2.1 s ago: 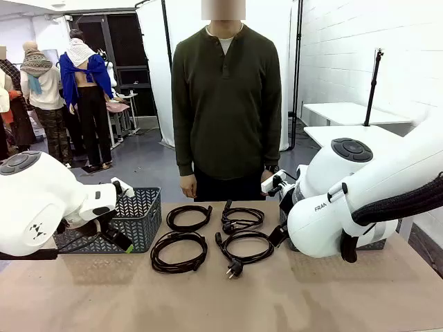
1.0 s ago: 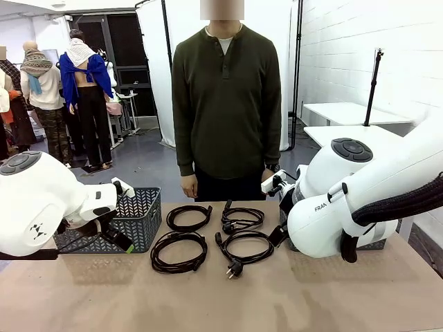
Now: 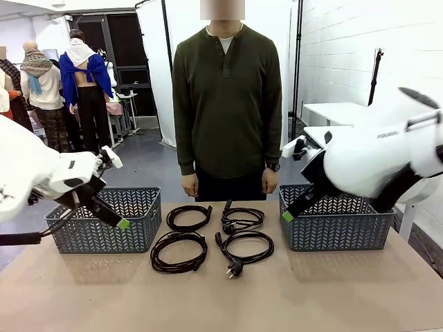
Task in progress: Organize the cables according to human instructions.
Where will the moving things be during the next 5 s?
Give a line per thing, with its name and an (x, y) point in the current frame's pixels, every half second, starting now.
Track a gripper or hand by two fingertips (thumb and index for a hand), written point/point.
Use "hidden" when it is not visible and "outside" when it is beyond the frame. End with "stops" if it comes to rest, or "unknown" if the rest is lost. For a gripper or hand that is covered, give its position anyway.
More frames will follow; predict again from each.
hand on the left: (196, 196)/(192, 198) (196, 196)/(192, 198) (195, 196)/(191, 198) (196, 196)/(192, 198) (201, 196)/(198, 198) (208, 195)/(205, 197) (208, 194)/(205, 196) (205, 194)/(201, 196) (202, 193)/(198, 195) stops
hand on the right: (264, 192)/(267, 194) (263, 192)/(267, 194) (263, 192)/(266, 194) (271, 190)/(277, 192) (293, 183)/(304, 185) (306, 181)/(320, 181) stops
robot's left gripper: (125, 225)/(110, 209) (105, 217)/(95, 202) stops
robot's right gripper: (306, 204)/(287, 218) (319, 193)/(303, 207) (321, 192)/(304, 206) (321, 192)/(304, 206) (321, 192)/(304, 206) (321, 192)/(304, 206) (321, 192)/(304, 206) (321, 192)/(304, 206) (321, 192)/(304, 206) (321, 192)/(304, 206) (304, 188)/(284, 200)

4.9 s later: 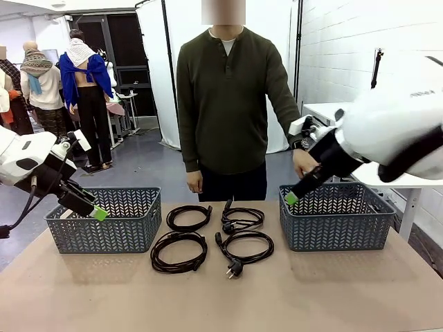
robot's right gripper: (310, 189)/(291, 202) (283, 190)/(260, 198) (264, 199)/(239, 208) (262, 202)/(237, 211) (261, 202)/(237, 211) (253, 216)/(228, 224) (248, 228)/(223, 236) (247, 235)/(222, 244) (244, 238)/(220, 247) (244, 242)/(220, 250) (246, 244)/(222, 253)

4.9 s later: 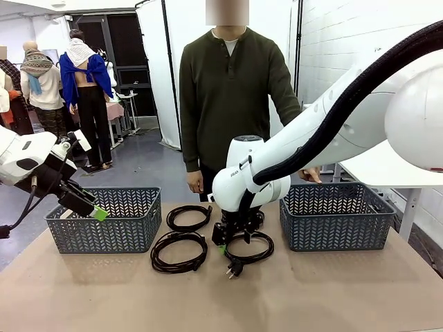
black coiled power cable with plug: (245, 251) (245, 251) (245, 251) (245, 251) (246, 248) (246, 241) (250, 226) (257, 204) (274, 196) (276, 196) (279, 193)
hand on the right: (306, 180)/(320, 183) (306, 180)/(320, 183) (306, 180)/(320, 183) (306, 180)/(320, 183) (306, 180)/(320, 183) (306, 180)/(320, 183) (297, 181)/(309, 184) (276, 185)/(282, 187) (268, 187)/(272, 189) stops
robot's right gripper: (246, 243)/(222, 252) (247, 246)/(224, 256) (247, 244)/(224, 254) (242, 248)/(223, 256) (234, 250)/(226, 253) (230, 249)/(226, 250) (230, 230)/(226, 232) (243, 211)/(241, 214) (271, 199)/(270, 202) stops

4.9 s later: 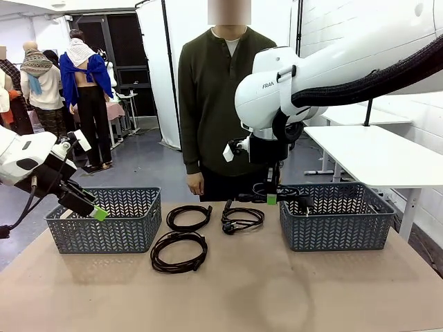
black coiled power cable with plug: (276, 196) (293, 183) (316, 174) (324, 178) (323, 182) (322, 186) (322, 196) (324, 216) (325, 228) stops
robot's right gripper: (272, 201)/(272, 204) (285, 189)/(285, 192) (312, 179)/(312, 182) (323, 181)/(324, 184) (320, 189)/(322, 192) (319, 191)/(320, 194) (320, 192)/(321, 195) (321, 185)/(324, 195) (321, 181)/(326, 195) (321, 180)/(325, 195) (319, 179)/(321, 193)

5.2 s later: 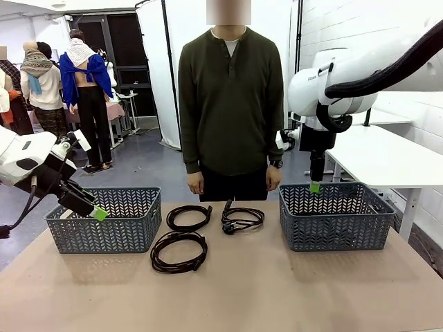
hand on the left: (201, 192)/(198, 194) (202, 192)/(199, 194) (203, 192)/(199, 194) (203, 192)/(200, 194) (205, 192)/(202, 193) (209, 190)/(206, 192) (214, 190)/(211, 191) (215, 191)/(212, 193) (208, 192)/(205, 193) (203, 192)/(199, 193) (199, 191)/(196, 192)
hand on the right: (267, 189)/(270, 191) (267, 189)/(270, 191) (267, 189)/(270, 191) (271, 188)/(274, 190) (282, 185)/(288, 188) (300, 182)/(311, 184) (307, 181)/(320, 183) stops
robot's right gripper: (314, 178)/(313, 191) (299, 179)/(292, 194) (288, 193)/(279, 212) (284, 198)/(276, 219) (285, 198)/(277, 218) (285, 198)/(277, 218) (285, 198)/(277, 218) (285, 198)/(277, 218) (285, 198)/(276, 218) (270, 189)/(254, 204) (260, 187)/(238, 197)

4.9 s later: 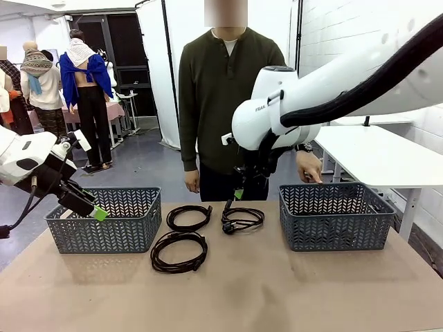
robot's right gripper: (261, 187)/(239, 197) (258, 190)/(234, 198) (257, 189)/(233, 197) (255, 190)/(230, 195) (249, 201)/(223, 202) (247, 207)/(222, 207) (248, 212)/(223, 212) (247, 212)/(222, 213) stops

